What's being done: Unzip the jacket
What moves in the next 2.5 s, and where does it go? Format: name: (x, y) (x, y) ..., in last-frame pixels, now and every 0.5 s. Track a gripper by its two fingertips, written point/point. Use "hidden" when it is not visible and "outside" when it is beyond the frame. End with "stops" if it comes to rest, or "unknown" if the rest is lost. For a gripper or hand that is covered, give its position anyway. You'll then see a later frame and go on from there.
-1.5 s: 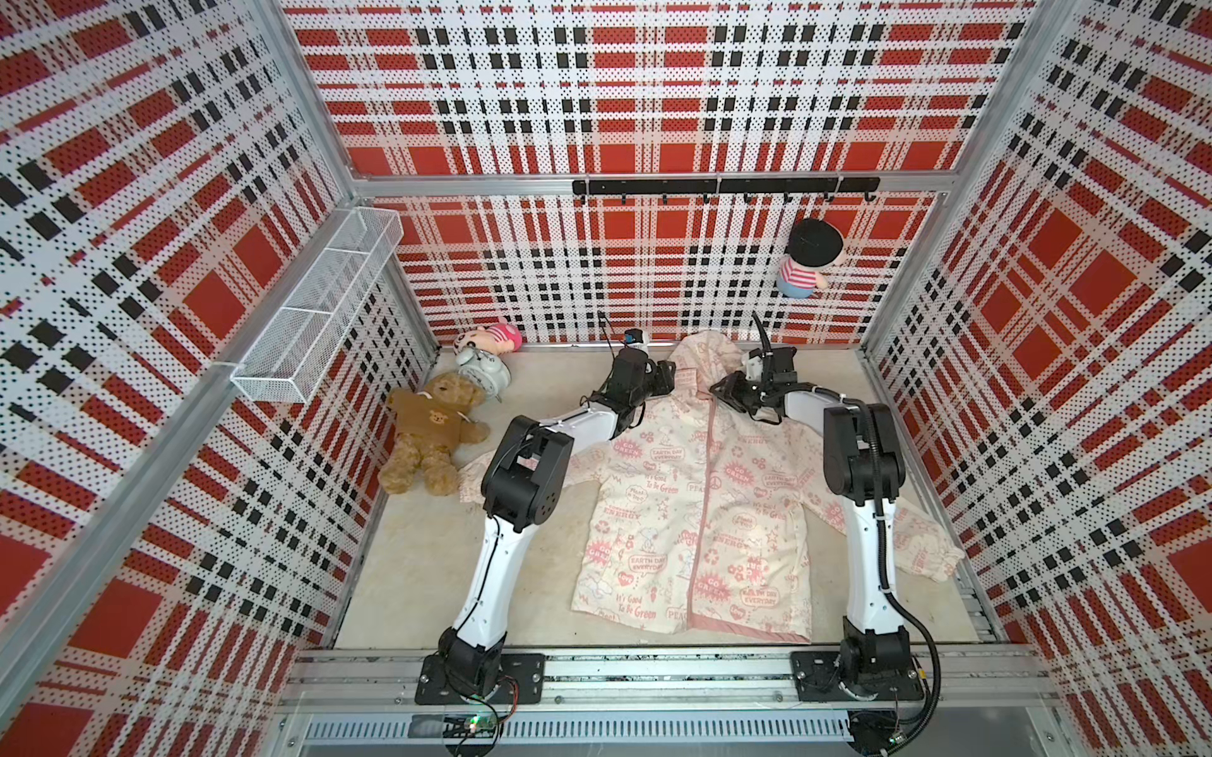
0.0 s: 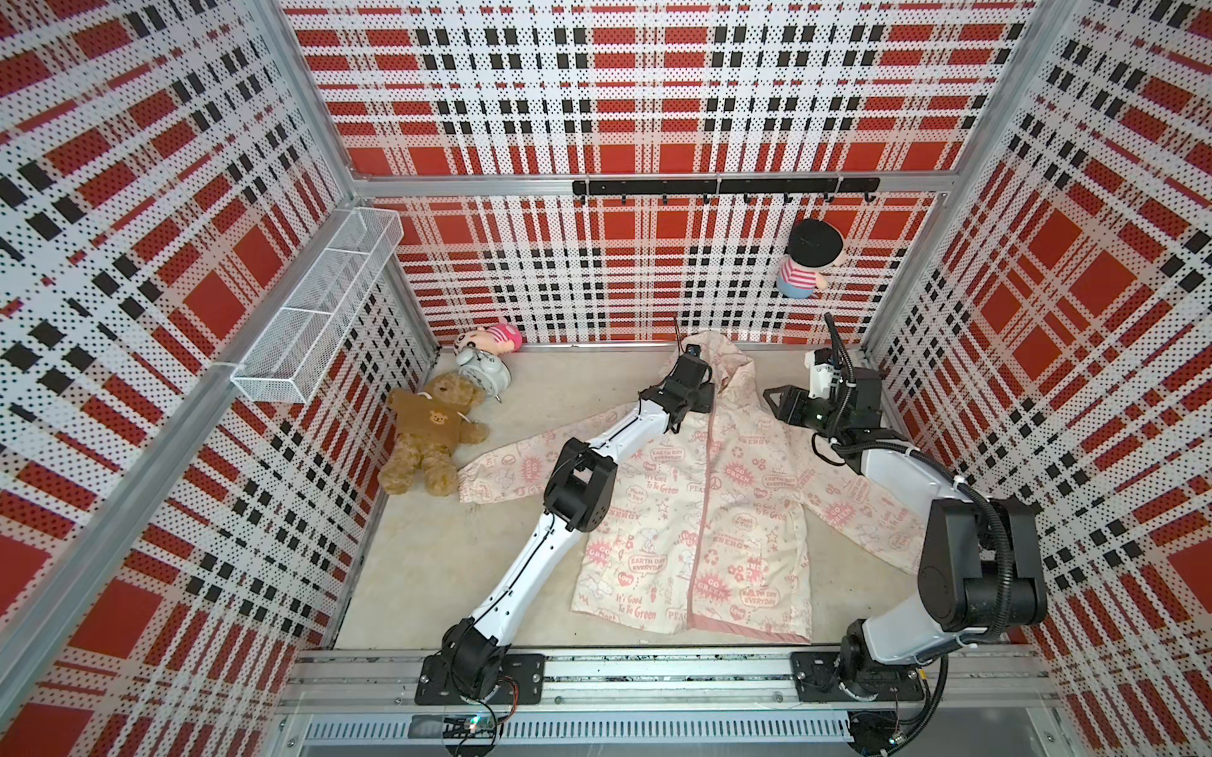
robot's left gripper: (684, 387)/(709, 390) (672, 390)/(677, 389) (639, 394)/(653, 385) (519, 367)/(560, 353) (414, 453)/(461, 423) (438, 485)/(487, 461)
robot's right gripper: (764, 393)/(780, 396) (764, 405)/(780, 409) (766, 410)/(785, 415) (805, 407)/(845, 420) (819, 435)/(867, 442) (797, 443)/(843, 447)

